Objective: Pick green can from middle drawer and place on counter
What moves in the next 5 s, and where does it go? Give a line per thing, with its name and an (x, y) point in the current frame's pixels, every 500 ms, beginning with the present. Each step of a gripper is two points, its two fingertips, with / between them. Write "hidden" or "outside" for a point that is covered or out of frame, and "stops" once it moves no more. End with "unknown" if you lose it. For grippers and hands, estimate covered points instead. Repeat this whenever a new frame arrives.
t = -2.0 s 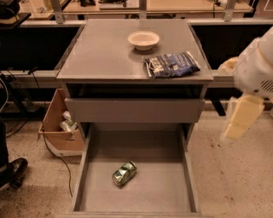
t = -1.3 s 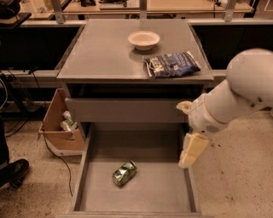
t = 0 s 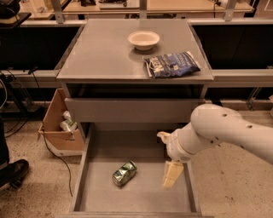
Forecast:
green can: (125, 174) (125, 174) (125, 174) (125, 174) (125, 174) (125, 174) (125, 174) (124, 174) (122, 175) (128, 175) (134, 174)
robot gripper with yellow fingers: (165, 186)/(158, 135) (157, 189)/(151, 141) (149, 191)/(143, 147) (142, 193)/(136, 152) (140, 194)/(134, 154) (137, 194)/(132, 154) (129, 192)/(125, 154) (123, 190)/(120, 155) (121, 186)/(119, 164) (127, 185)/(125, 163) (133, 184)/(132, 163)

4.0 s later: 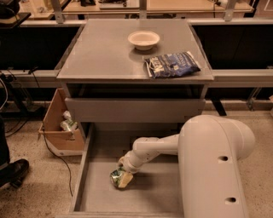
green can: (122, 175) (128, 175) (134, 174) (139, 170) (141, 163) (139, 157) (138, 152) (135, 137) (133, 128) (120, 100) (105, 73)
robot gripper with yellow fingers: (121, 186)/(119, 164) (127, 185)/(125, 163) (133, 184)/(132, 163) (138, 181)/(137, 159) (140, 175)/(138, 153) (139, 170)/(137, 148) (138, 165)/(136, 142) (135, 151)/(132, 126) (134, 143)/(131, 115) (121, 115)/(118, 87) (106, 87)/(104, 59)

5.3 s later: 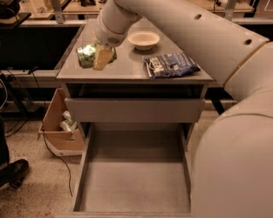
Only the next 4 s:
green can: (96, 55) (93, 54) (90, 52) (87, 54) (86, 57) stops
robot gripper with yellow fingers: (98, 69)/(96, 42) (93, 67)/(93, 42) (89, 65)/(91, 42) (87, 65)/(89, 43) (85, 66)/(88, 45) (86, 71)/(88, 36) (89, 69)/(92, 26) (114, 66)/(117, 19) (139, 63)/(142, 12)

